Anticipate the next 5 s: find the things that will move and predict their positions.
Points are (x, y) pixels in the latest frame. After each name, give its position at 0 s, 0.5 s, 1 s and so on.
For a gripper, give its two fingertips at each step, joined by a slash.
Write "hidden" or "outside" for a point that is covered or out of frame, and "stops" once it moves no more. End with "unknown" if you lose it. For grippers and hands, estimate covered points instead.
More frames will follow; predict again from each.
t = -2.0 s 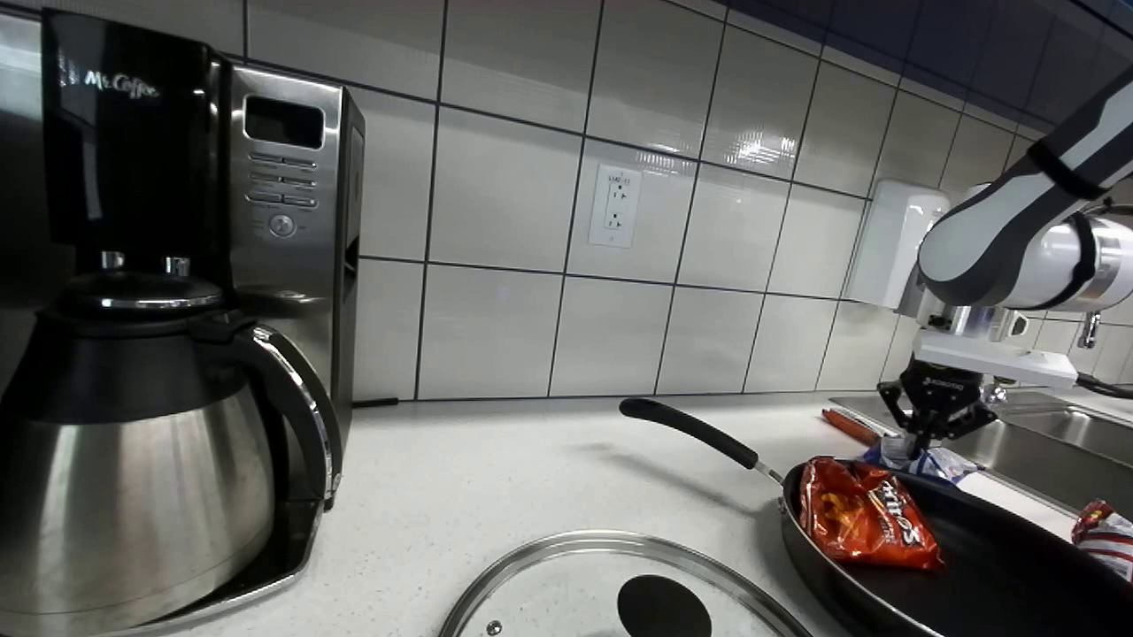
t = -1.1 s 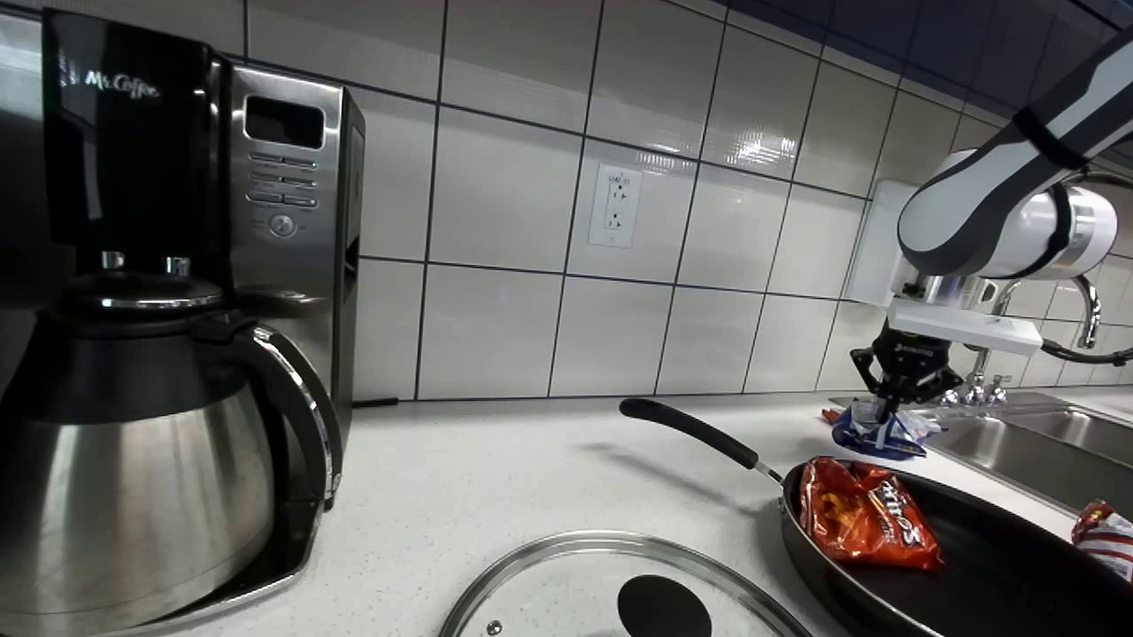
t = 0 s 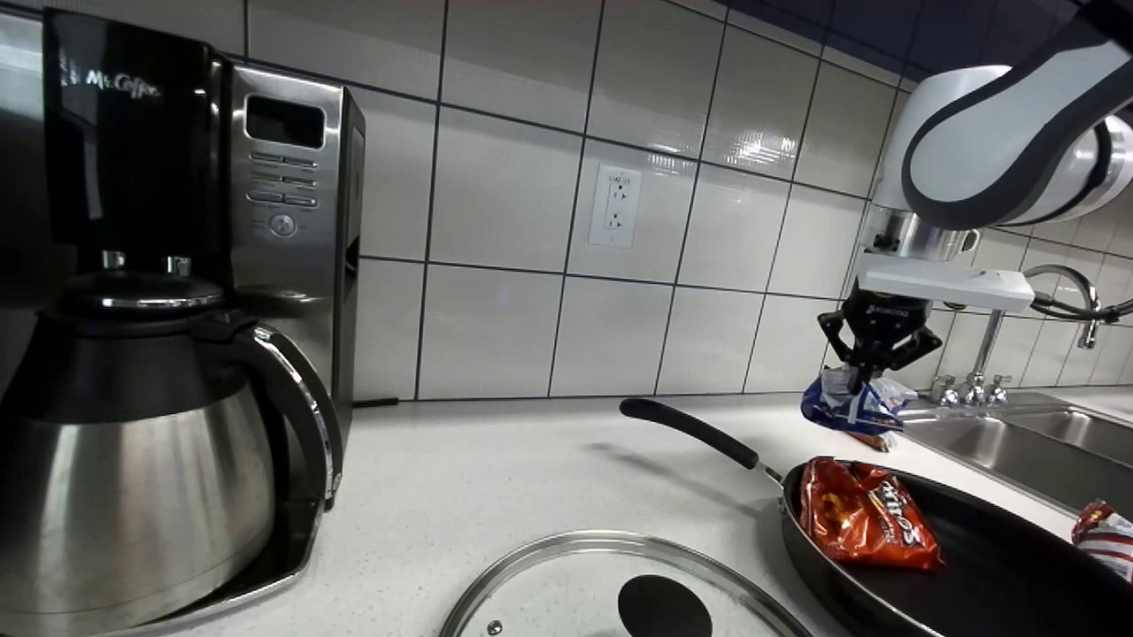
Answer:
blue and white snack bag: (857, 403) (863, 410) (865, 431) (886, 469) (934, 520) (965, 566) (973, 592) stops
gripper: (855, 392)/(855, 392) (864, 397)/(863, 397) (860, 414)/(859, 413) (880, 448)/(879, 448) (923, 498)/(922, 498) (953, 541)/(952, 541) (966, 586)/(965, 586) (957, 591)/(956, 591) (958, 589)/(936, 588) (986, 574)/(898, 569) (994, 539)/(881, 530)

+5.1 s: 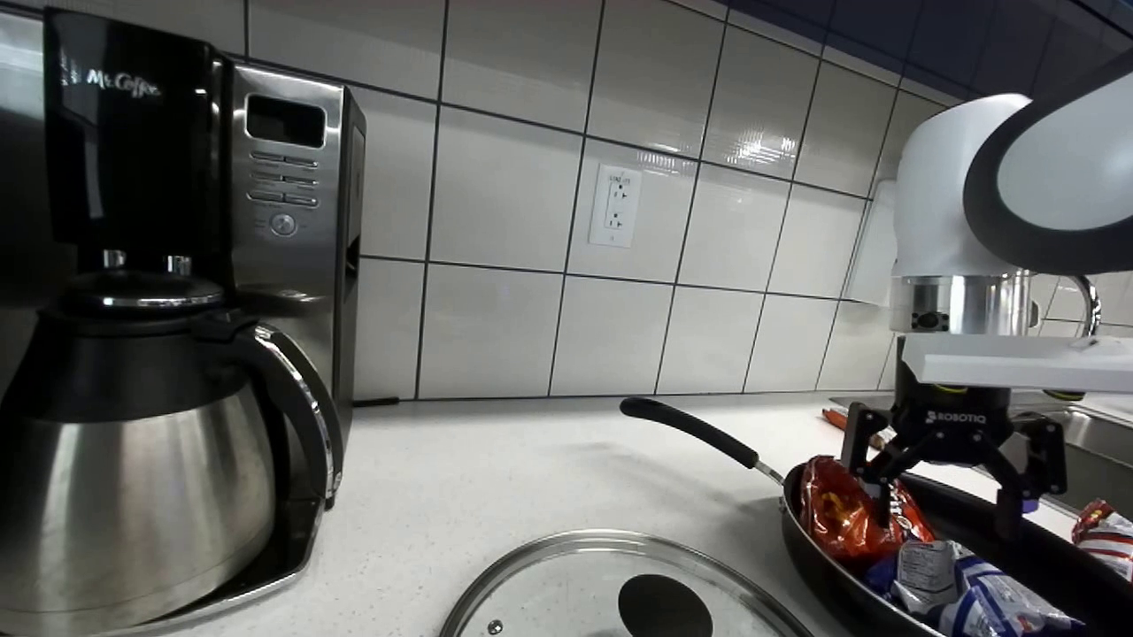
gripper: (998, 535)/(885, 525) (1044, 514)/(929, 497) (1093, 511)/(975, 490) outside/(1021, 483) outside/(1059, 499) outside/(1075, 529) outside/(1075, 529) outside/(1080, 534) outside/(1126, 554) outside outside

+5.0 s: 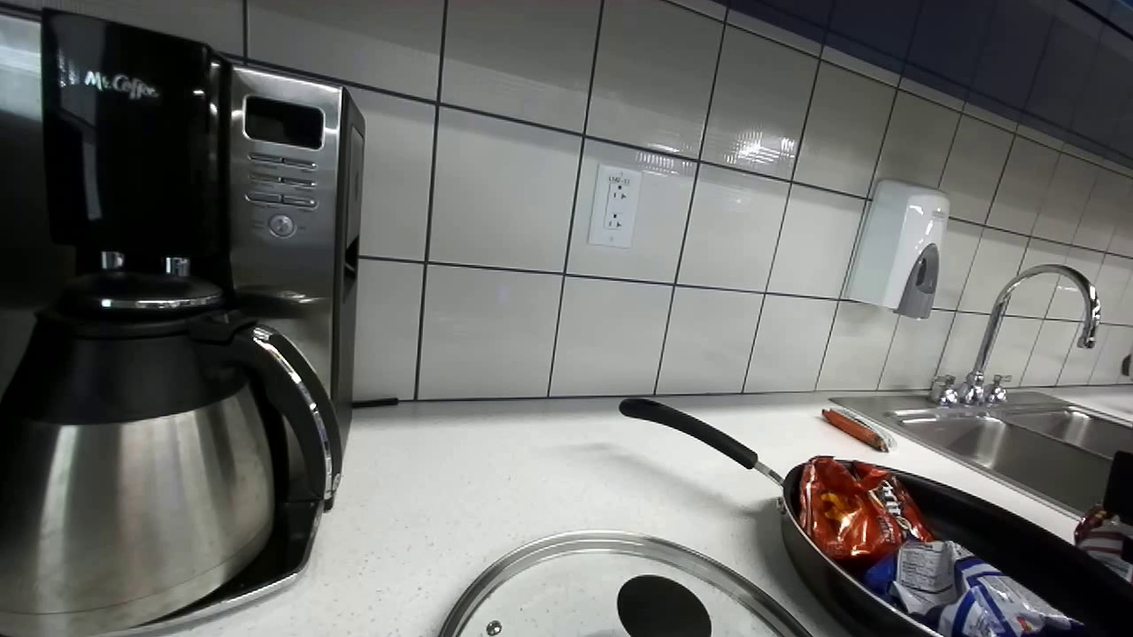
red and white snack bag: (1117, 550) (1113, 549) (1112, 549) (1111, 547) (1104, 529) (1082, 499) (1059, 470) (1044, 476) (1032, 495) (1020, 515) (1014, 551)
gripper: outside outside outside outside outside outside (1099, 463)/(1098, 463) (1065, 438)/(1064, 439) (1047, 453)/(1047, 453) (1042, 490)/(1041, 490) (1039, 542)/(1039, 542)

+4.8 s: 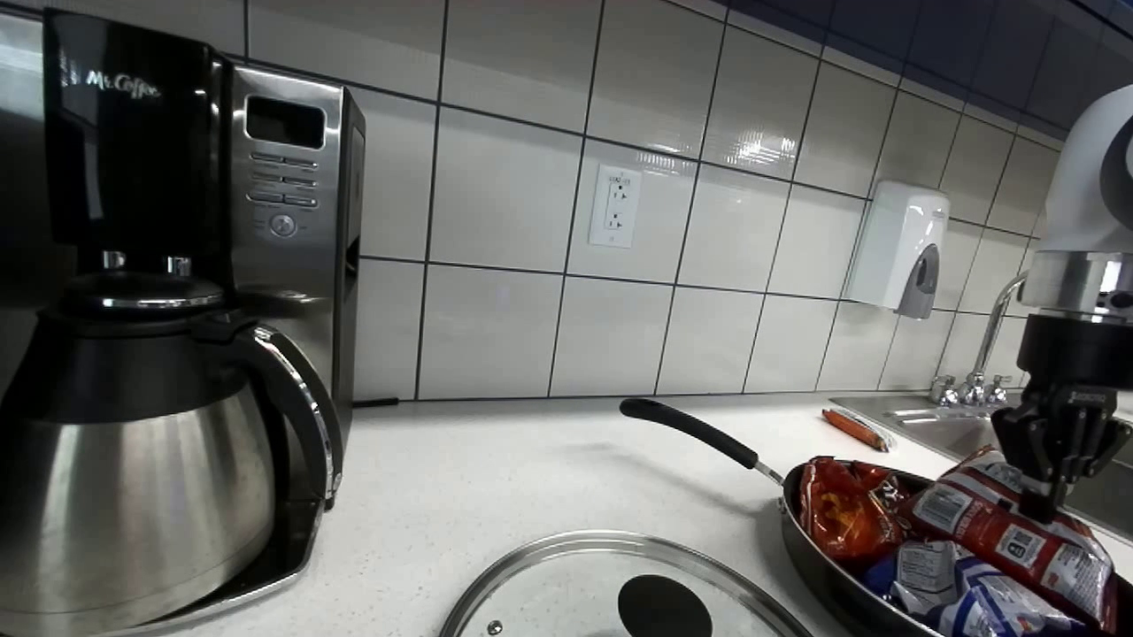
blue and white snack bag: (968, 595) (948, 594) (931, 589) stops
red and white snack bag: (1013, 534) (1017, 574) (1023, 589) stops
gripper: (1037, 518)/(1036, 518) (1044, 579)/(1043, 579) (1042, 602)/(1041, 602) (1054, 602)/(1033, 604) (1072, 587)/(1012, 591) (1075, 574)/(1005, 578) (1064, 545)/(996, 548) (1029, 520)/(967, 525) (964, 498)/(912, 512) (895, 489)/(851, 515) (849, 496)/(809, 531)

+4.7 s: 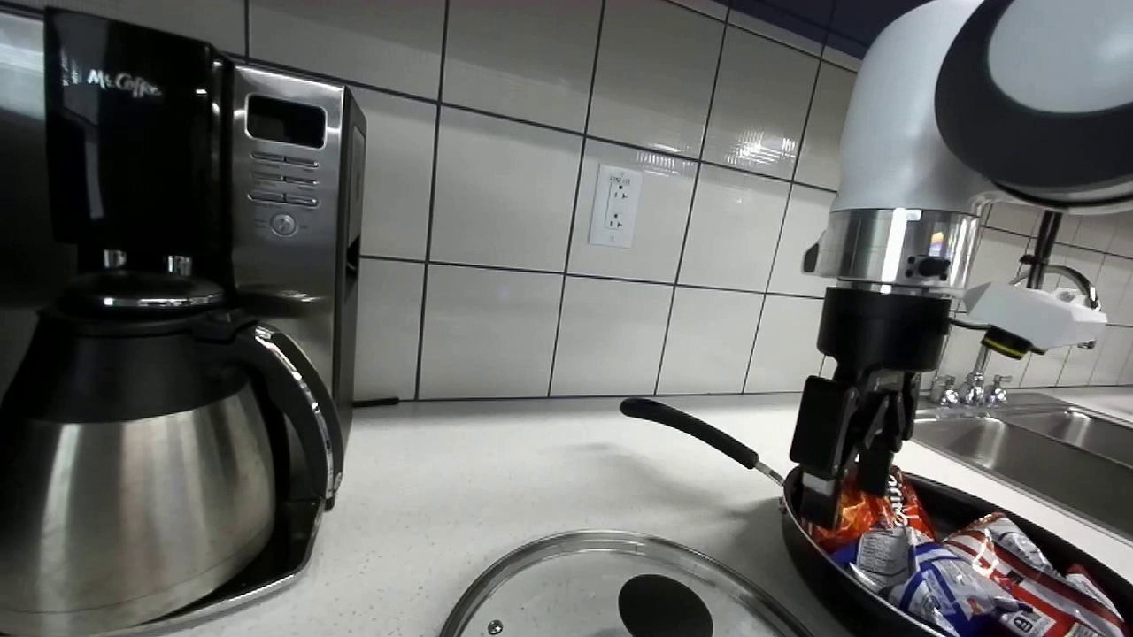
gripper: (862, 491)/(821, 522) (850, 496)/(810, 531) (841, 491)/(802, 526) (775, 468)/(740, 504) (687, 480)/(651, 526) (632, 492)/(596, 549) (621, 524)/(587, 598) (658, 571)/outside (667, 576)/outside (662, 599)/outside (670, 576)/(658, 635)

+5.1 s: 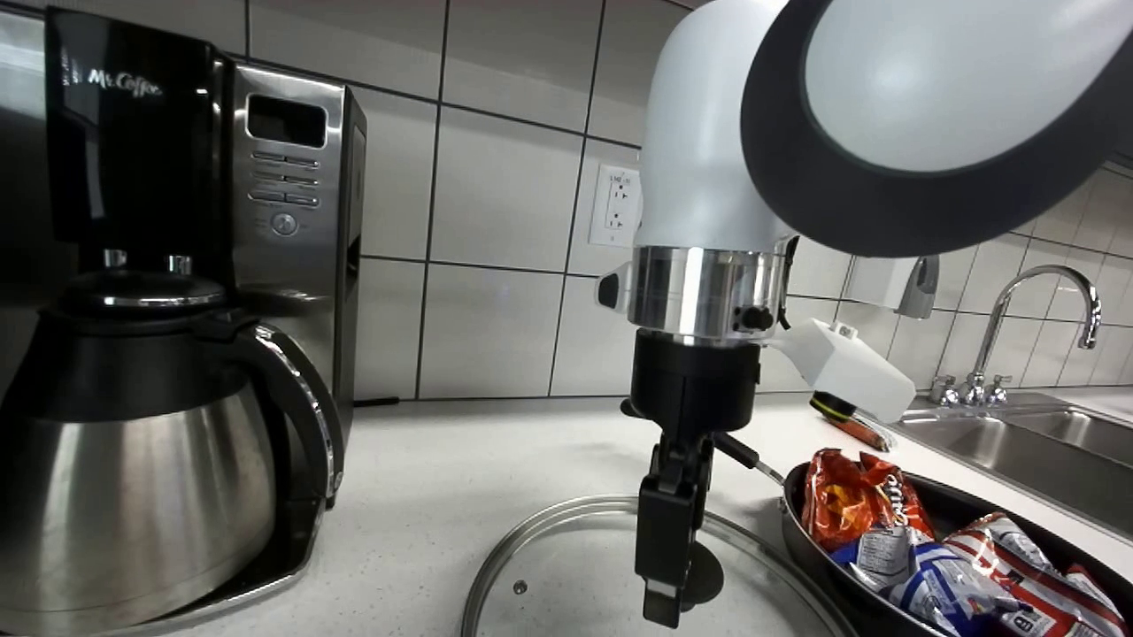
glass lid with black knob: (660, 602) (649, 573) (630, 549) (629, 530) (666, 520) (744, 535) (857, 543) (923, 538) (948, 528) (964, 531) (973, 533)
gripper: (672, 557)/(662, 614) (655, 512)/(643, 560) (637, 473)/(624, 514) (636, 446)/(623, 478) (665, 425)/(655, 453) (726, 438)/(722, 467) (819, 446)/(825, 475) (893, 452)/(907, 480) (914, 448)/(929, 474) (934, 449)/(952, 475) (943, 453)/(964, 478)

